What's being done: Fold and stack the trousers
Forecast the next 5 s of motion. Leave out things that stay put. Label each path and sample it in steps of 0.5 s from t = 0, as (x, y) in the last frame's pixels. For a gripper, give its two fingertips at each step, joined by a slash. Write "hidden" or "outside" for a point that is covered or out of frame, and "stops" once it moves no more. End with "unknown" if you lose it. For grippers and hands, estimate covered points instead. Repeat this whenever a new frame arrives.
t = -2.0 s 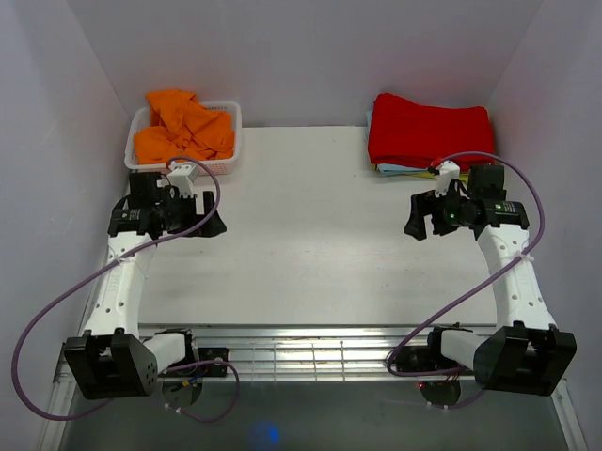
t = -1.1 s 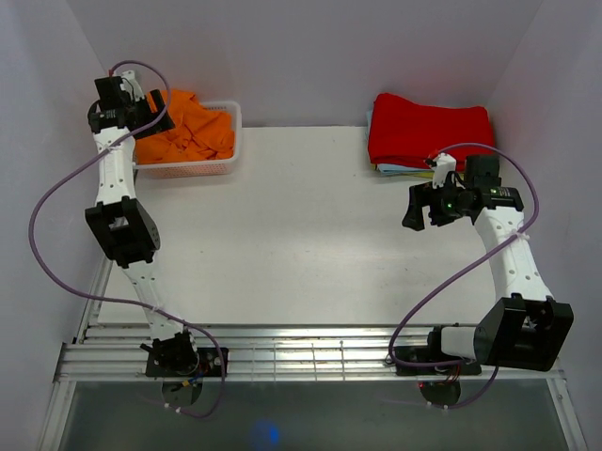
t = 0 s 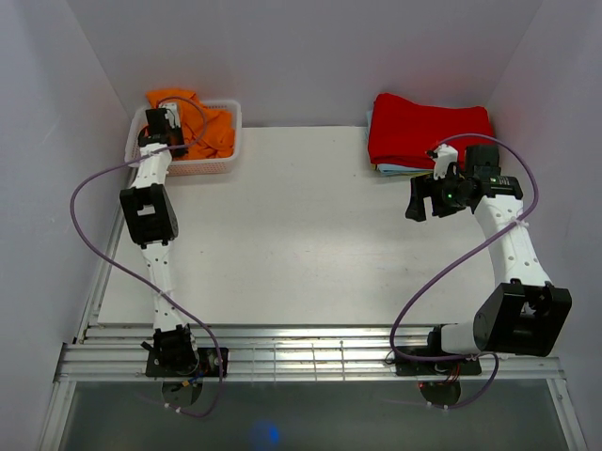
orange trousers: (185, 129) (188, 120) (186, 99) (202, 117) (234, 169) (266, 222) (273, 228) (320, 215) (350, 209) (356, 214) (363, 220)
white plastic basket: (183, 137) (186, 138) (187, 139) (188, 141) (190, 144) (193, 147) (194, 148) (181, 142) (175, 141) (174, 149) (174, 150)
robot's left gripper: (183, 151)/(183, 151) (169, 64)/(169, 64) outside outside (280, 113)/(281, 115) (269, 142)/(287, 157) (166, 150)/(190, 155) (164, 175)/(179, 187) (174, 182)/(176, 184) (166, 175)/(183, 186) (172, 158)/(186, 171)
robot's right gripper: (407, 214)/(432, 208) (409, 212)/(434, 205) (410, 211)/(436, 203) (409, 210)/(436, 203) (408, 210)/(434, 202) (388, 210)/(410, 199) (319, 245)/(328, 220) (335, 232)/(335, 232) (407, 217)/(407, 217) (422, 233)/(422, 233) (430, 239)/(430, 239)

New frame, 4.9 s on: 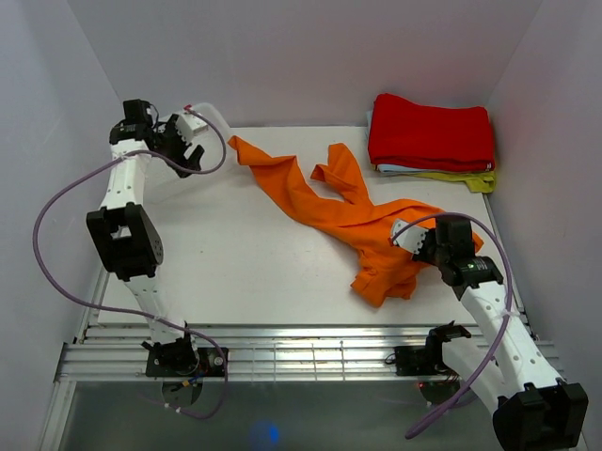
orange trousers: (363, 220) (364, 221) (368, 223) (357, 227) (364, 220) (369, 204) (371, 196) (379, 187) (364, 209) (317, 225) (311, 243)
robot's left gripper: (188, 148)/(202, 169) (273, 150)/(278, 175) (263, 179)/(263, 179) (232, 206)/(232, 206) (228, 149)/(245, 168) (317, 241)/(316, 265) (357, 246)/(354, 271) (366, 231)/(366, 240) (300, 219)/(300, 219) (232, 206)/(232, 206) (245, 230)/(245, 230)
robot's right gripper: (440, 243)/(440, 243) (441, 251)/(441, 251) (446, 248)/(446, 248) (440, 234)/(440, 234) (428, 214)/(428, 214) (427, 171)/(427, 171) (426, 164)/(426, 164) (434, 143)/(434, 143) (431, 139)/(431, 139) (386, 182)/(386, 182) (395, 208)/(395, 208)

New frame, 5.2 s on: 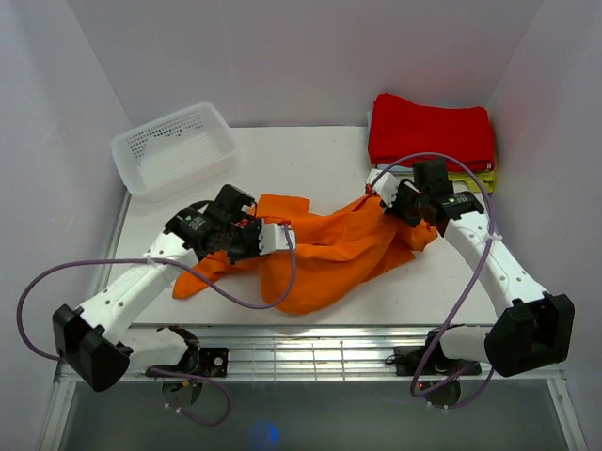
orange trousers: (316, 249) (316, 242) (315, 242) (315, 242) (328, 242) (341, 250) (345, 257) stops
robot's left gripper: (256, 252)/(256, 252) (254, 254)/(254, 254) (246, 254)/(246, 254) (246, 253)/(246, 253) (247, 252)/(247, 252) (251, 259)/(251, 260) (264, 218)/(274, 245) (270, 185)/(286, 199) (232, 198)/(248, 204) (150, 201)/(169, 204) (140, 172)/(163, 174)
robot's right gripper: (396, 212)/(397, 212) (396, 179)/(417, 157) (411, 246)/(427, 244) (405, 240)/(419, 245) (451, 248)/(451, 248) (515, 289)/(515, 289) (484, 263)/(499, 262) (457, 240)/(480, 245) (454, 239)/(462, 241) (458, 238)/(460, 238) (459, 238)/(461, 238)

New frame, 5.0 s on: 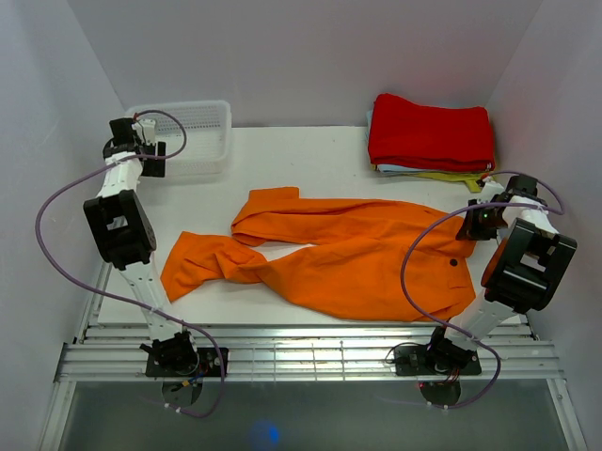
orange trousers: (342, 259) (343, 259) (343, 259) (341, 258) (334, 255) (331, 255) (331, 252) (332, 249) (332, 248) (331, 248) (326, 247)
robot's left gripper: (138, 171)/(162, 173) (220, 162)/(237, 175) (274, 188)/(284, 203) (272, 203)/(272, 203) (164, 173)/(164, 173) (120, 210)/(120, 210) (138, 216)/(146, 205) (125, 196)/(140, 200) (154, 234)/(160, 246) (161, 246)/(161, 246) (147, 212)/(147, 212)
robot's right gripper: (459, 238)/(461, 238) (460, 235)/(462, 235) (461, 236)/(462, 236) (463, 233)/(464, 233) (469, 228)/(471, 227) (475, 225)/(477, 225) (472, 218)/(474, 218) (478, 212)/(480, 212) (478, 212)/(479, 212) (478, 212)/(480, 212) (482, 208)/(484, 208)

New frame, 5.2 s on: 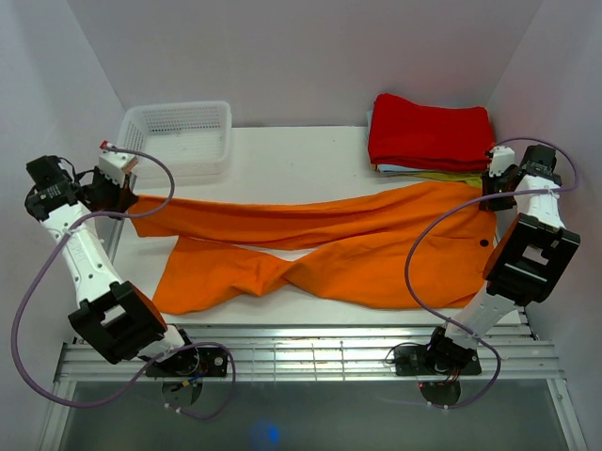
orange trousers: (325, 246) (318, 243) (313, 237) (313, 237) (313, 237) (311, 238) (307, 238) (305, 242) stops
robot's left gripper: (137, 198)/(137, 198) (129, 196)/(129, 196) (135, 178)/(150, 175) (139, 199)/(159, 210) (171, 272)/(187, 278) (154, 272)/(154, 272) (124, 258)/(135, 258) (119, 256)/(134, 266) (142, 285)/(149, 296) (106, 191)/(122, 193) (137, 189)/(151, 187)
robot's right gripper: (483, 207)/(484, 207) (481, 208)/(482, 208) (459, 200)/(478, 199) (470, 199)/(494, 191) (455, 273)/(474, 266) (464, 275)/(481, 268) (469, 274)/(485, 268) (497, 254)/(511, 250) (483, 284)/(491, 279) (492, 204)/(499, 201) (469, 202)/(483, 200)

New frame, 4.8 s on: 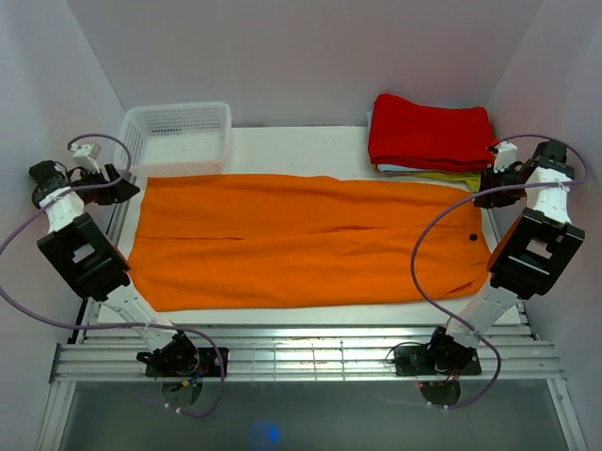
orange trousers: (305, 242) (305, 242) (305, 242) (305, 242) (305, 242) (305, 242) (306, 242) (309, 243) (312, 250) (316, 259) (316, 258)
robot's left gripper: (125, 189)/(139, 188) (137, 192)/(152, 190) (142, 189)/(156, 186) (152, 187)/(159, 186) (160, 193)/(161, 193) (156, 189)/(157, 189) (158, 194)/(159, 194) (150, 187)/(152, 187) (162, 213)/(163, 214) (152, 233)/(161, 242) (138, 211)/(150, 230)
robot's right gripper: (475, 204)/(484, 202) (467, 202)/(484, 202) (465, 199)/(483, 199) (467, 198)/(485, 199) (475, 199)/(488, 199) (470, 188)/(486, 193) (450, 195)/(451, 195) (468, 184)/(469, 184) (471, 210)/(471, 210) (469, 238)/(487, 227) (491, 213)/(509, 190)

